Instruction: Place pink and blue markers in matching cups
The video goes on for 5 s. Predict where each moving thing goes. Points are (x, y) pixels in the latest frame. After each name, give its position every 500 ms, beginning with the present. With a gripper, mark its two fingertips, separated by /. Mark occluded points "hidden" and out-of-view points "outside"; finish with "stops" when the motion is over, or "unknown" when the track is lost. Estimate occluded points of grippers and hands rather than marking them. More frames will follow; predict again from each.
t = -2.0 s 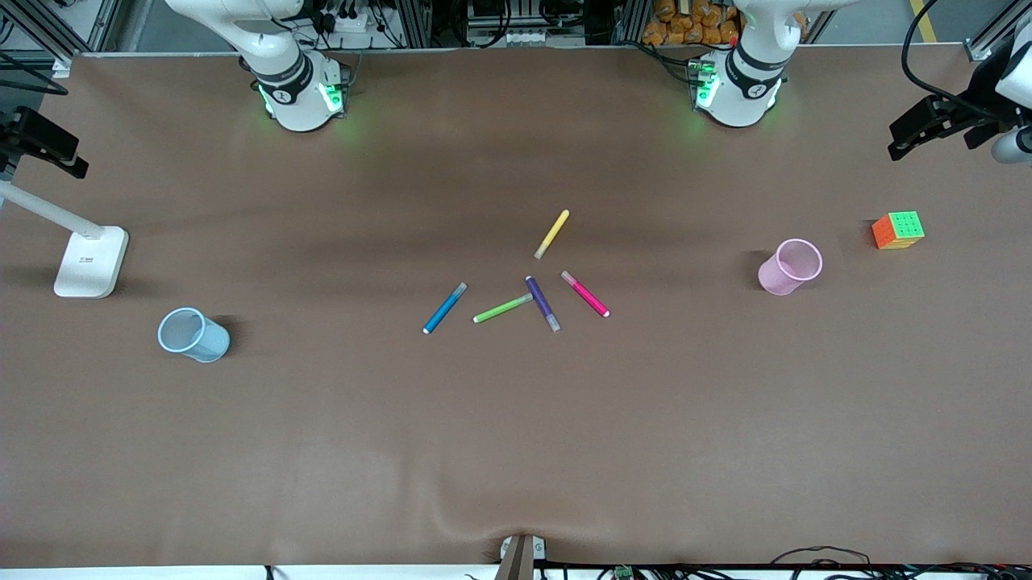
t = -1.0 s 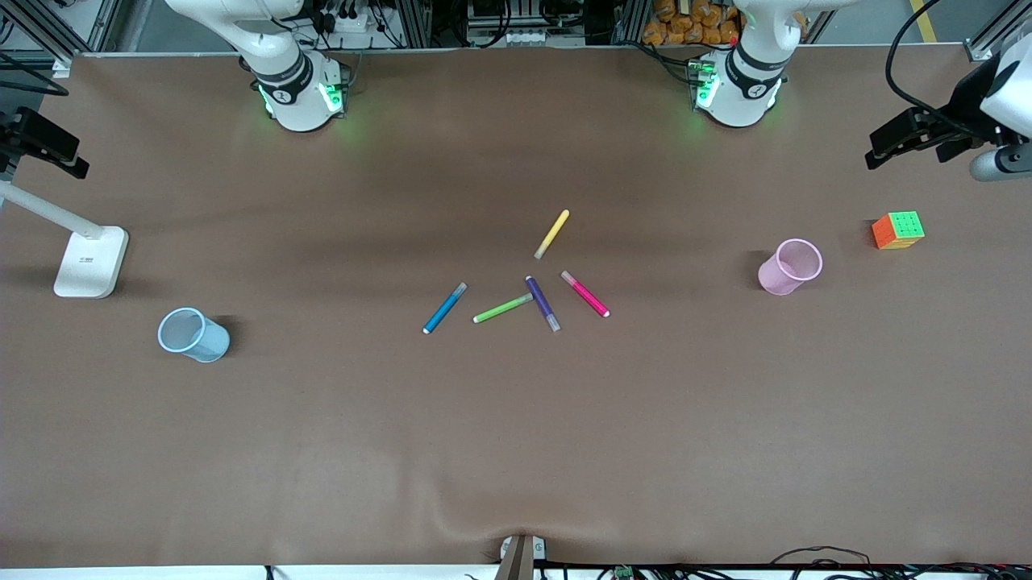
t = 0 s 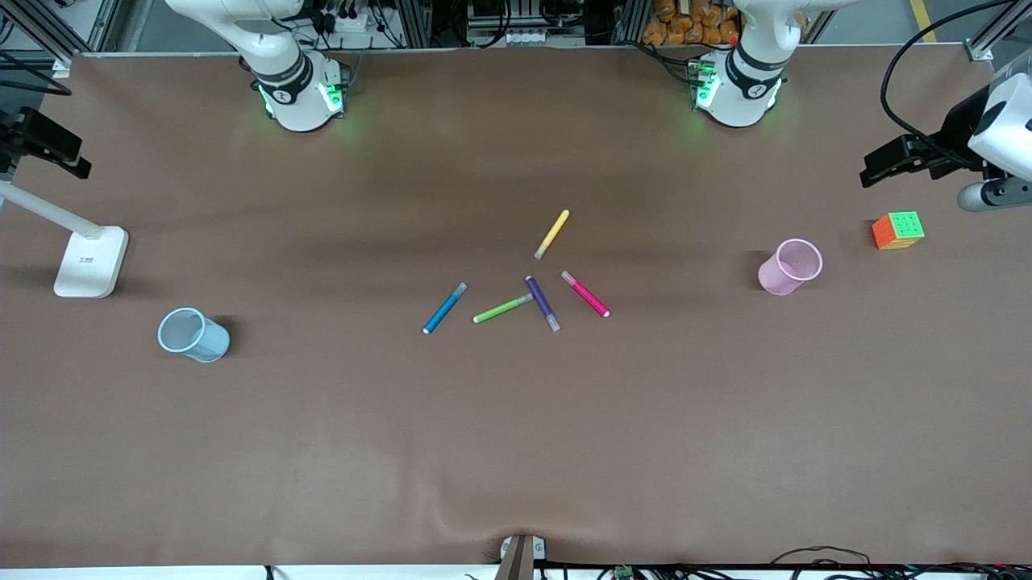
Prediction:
robot's left gripper: (868, 184)/(932, 175) (869, 184)/(933, 174) (860, 188)/(923, 179) (846, 200)/(908, 192) (810, 223)/(868, 212) (725, 228)/(777, 212) (657, 242)/(703, 220) (623, 258)/(662, 234) (602, 279)/(635, 250) (602, 303)/(628, 273) (597, 308)/(616, 283)
robot's right gripper: (10, 167)/(86, 172) (11, 167)/(86, 172) (11, 167)/(87, 172) (12, 167)/(87, 172) (14, 169)/(88, 174) (18, 173)/(92, 179) (64, 209)/(130, 214) (110, 239)/(171, 244) (203, 251)/(255, 267) (287, 250)/(332, 274) (354, 264)/(393, 289)

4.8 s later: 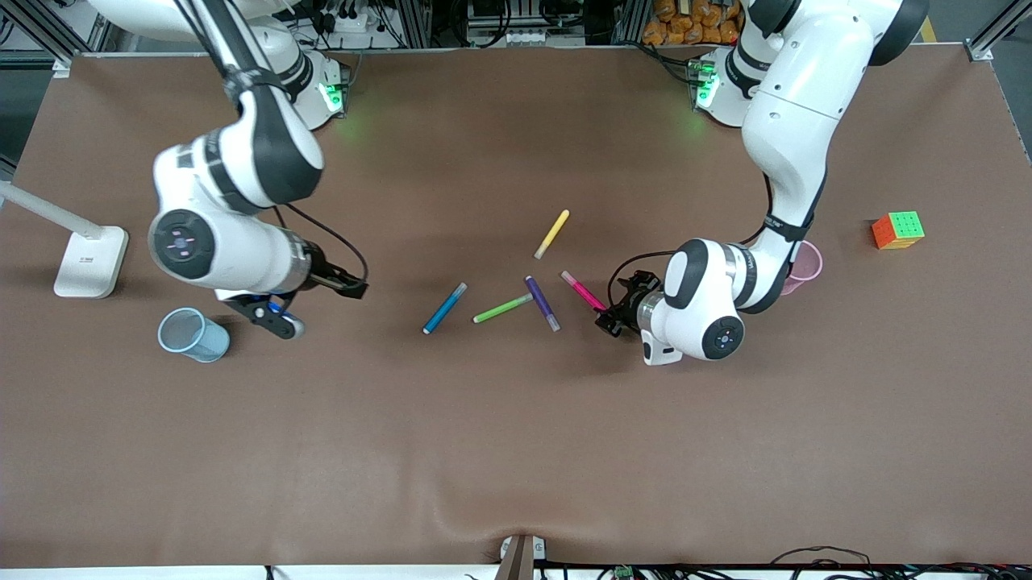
pink marker: (585, 293) (585, 293) (588, 298) (618, 307) (677, 300) (748, 282) (810, 269) (829, 267) (821, 268) (816, 265) (811, 267)
blue marker: (445, 308) (445, 308) (445, 308) (445, 308) (444, 308) (443, 308) (414, 304) (330, 300) (235, 299) (193, 301) (188, 307)
robot's left gripper: (599, 308)/(621, 281) (598, 308)/(614, 286) (601, 305)/(606, 298) (625, 328)/(629, 321) (695, 314)/(701, 307) (765, 301)/(773, 295) (848, 288)/(857, 283) (847, 288)/(856, 283) (832, 277)/(840, 273) stops
robot's right gripper: (318, 260)/(360, 284) (390, 262)/(426, 288) (430, 268)/(462, 293) (452, 276)/(472, 291) (455, 279)/(468, 289) (461, 284)/(466, 288) (443, 279)/(448, 284) (357, 268)/(363, 274) (250, 256)/(257, 261) (187, 259)/(193, 264) (193, 273)/(198, 277)

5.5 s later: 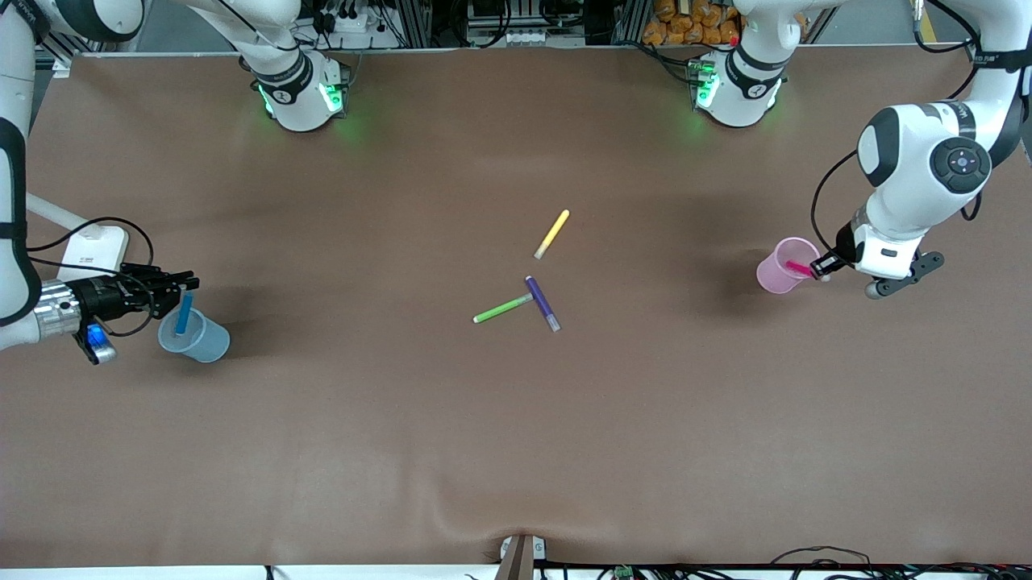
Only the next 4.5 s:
robot's left gripper: (818, 276)/(829, 270) (826, 293)/(863, 270) (870, 295)/(916, 271) (915, 271)/(969, 246) (953, 253)/(1014, 233) (958, 217)/(1022, 197) (955, 192)/(1022, 172) (951, 190)/(1018, 170) (932, 178)/(1001, 163) (883, 177)/(951, 167)
robot's right gripper: (192, 276)/(197, 281) (192, 277)/(199, 285) (175, 272)/(199, 298) (151, 272)/(182, 293) (107, 238)/(149, 250) (64, 169)/(126, 178) (50, 163)/(119, 164) (23, 142)/(98, 135) (21, 154)/(98, 146) (23, 164)/(99, 155)

